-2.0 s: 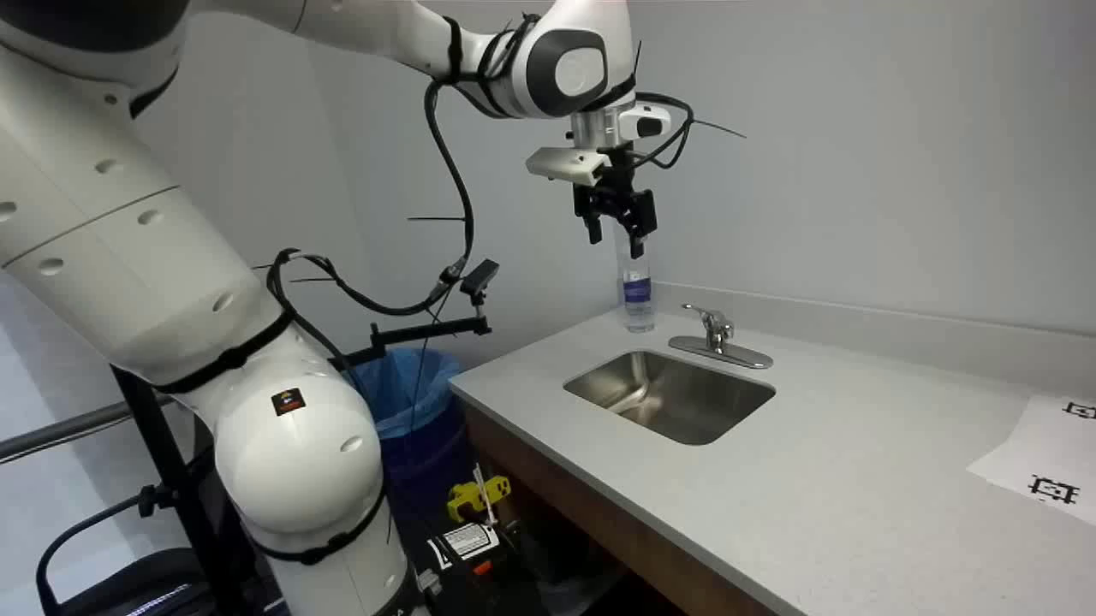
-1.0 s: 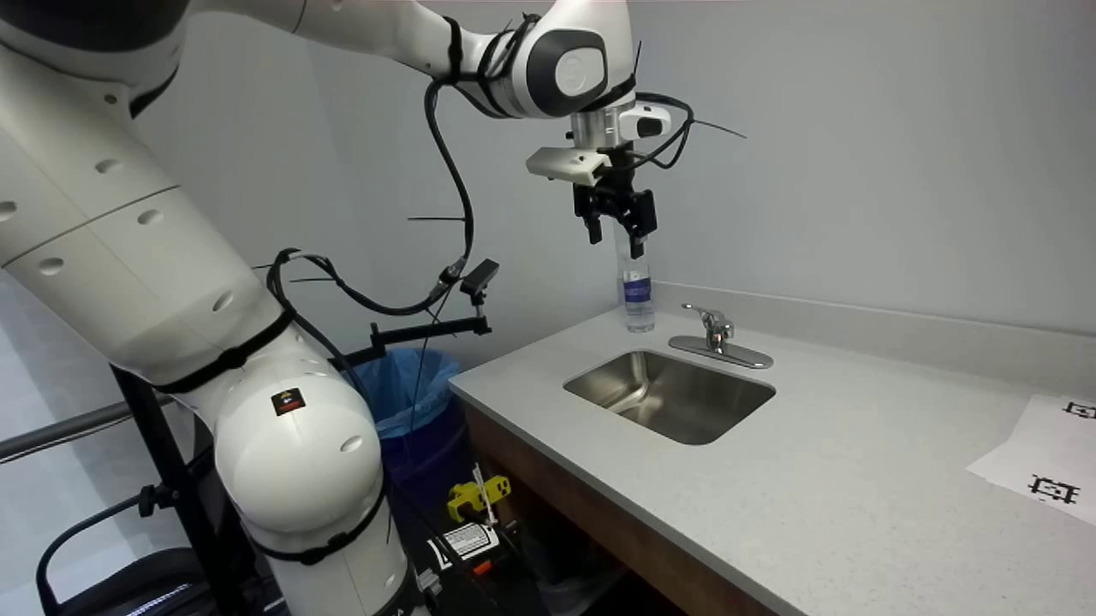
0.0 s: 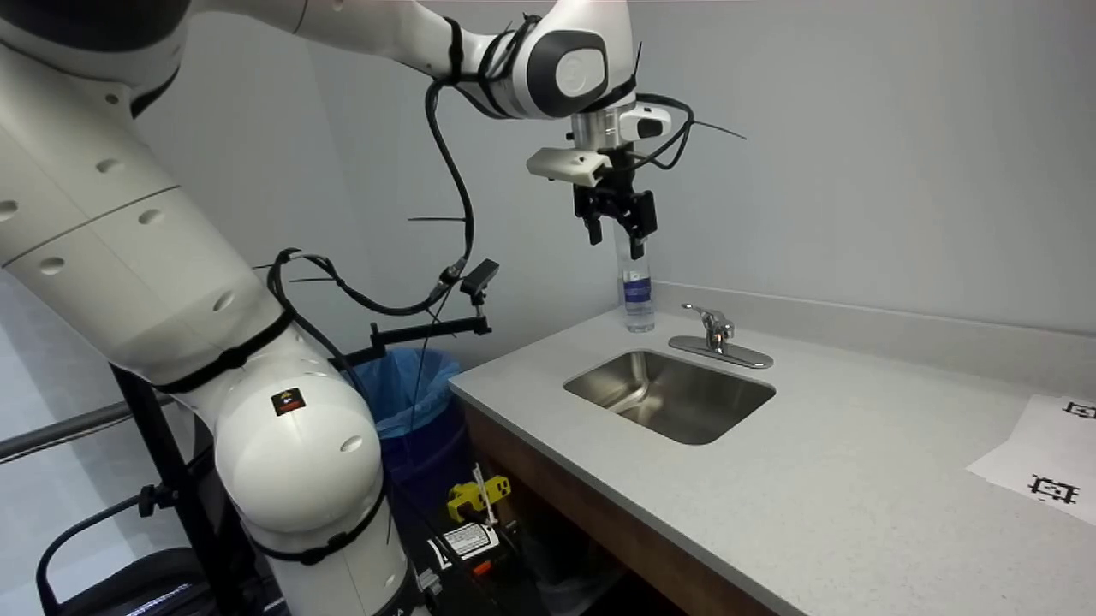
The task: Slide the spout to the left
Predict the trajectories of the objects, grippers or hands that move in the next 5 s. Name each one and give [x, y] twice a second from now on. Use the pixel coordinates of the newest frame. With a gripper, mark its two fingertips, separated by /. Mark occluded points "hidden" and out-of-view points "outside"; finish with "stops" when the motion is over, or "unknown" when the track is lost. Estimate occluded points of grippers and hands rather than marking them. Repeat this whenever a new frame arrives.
gripper: [638, 256]/[599, 244] [648, 278]/[610, 264] [695, 299]/[653, 284] [738, 316]/[690, 301] [762, 331]/[712, 319] [762, 330]/[712, 317] [762, 324]/[714, 313] [789, 319]/[739, 309] [800, 334]/[775, 329] [767, 343]/[766, 342] [753, 341]/[753, 341]

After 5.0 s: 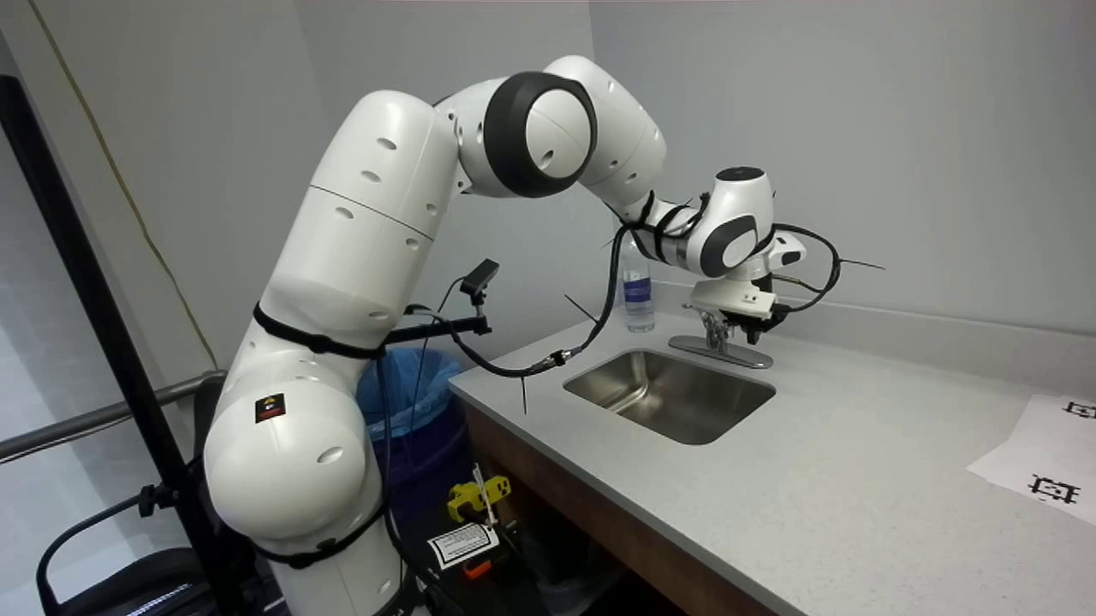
chrome faucet spout: [718, 332] [718, 332] [718, 332] [718, 332] [716, 332] [708, 331] [688, 326] [678, 322] stops
gripper: [753, 341]/[753, 341] [740, 329]/[740, 329] [727, 325]/[727, 325] [720, 330]/[720, 329] [722, 338]/[721, 338] [716, 339]/[716, 339] [655, 330]/[655, 330] [622, 329]/[622, 329] [608, 322]/[607, 322] [604, 304]/[604, 304] [618, 285]/[617, 285]

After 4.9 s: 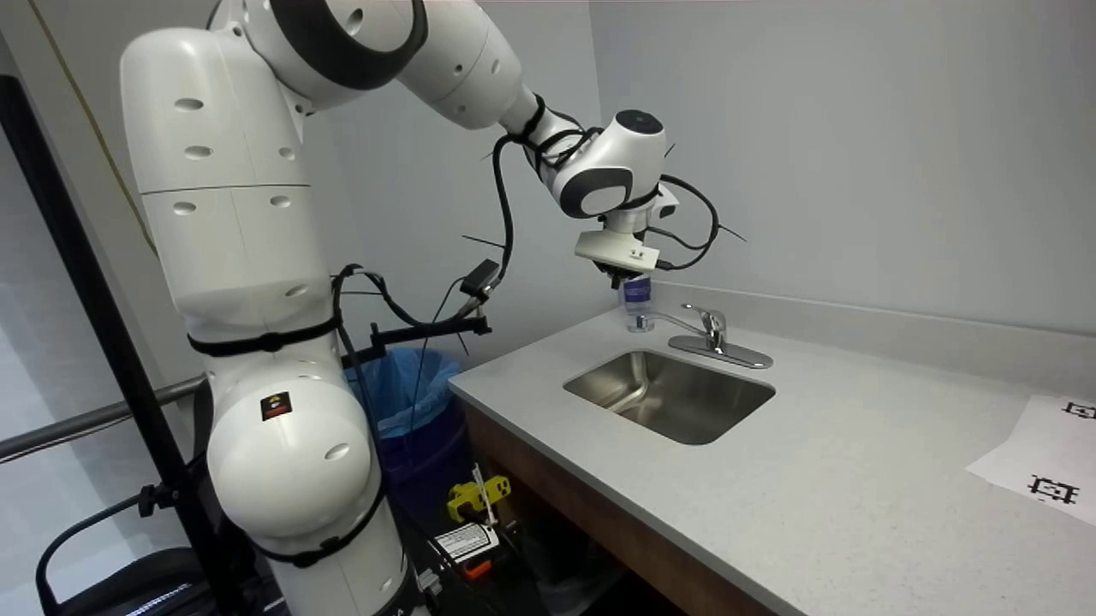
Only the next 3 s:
gripper: [616, 287]/[615, 287] [626, 280]/[626, 280] [634, 279]/[622, 275] [652, 271]/[615, 262] [657, 260]/[614, 250] stops

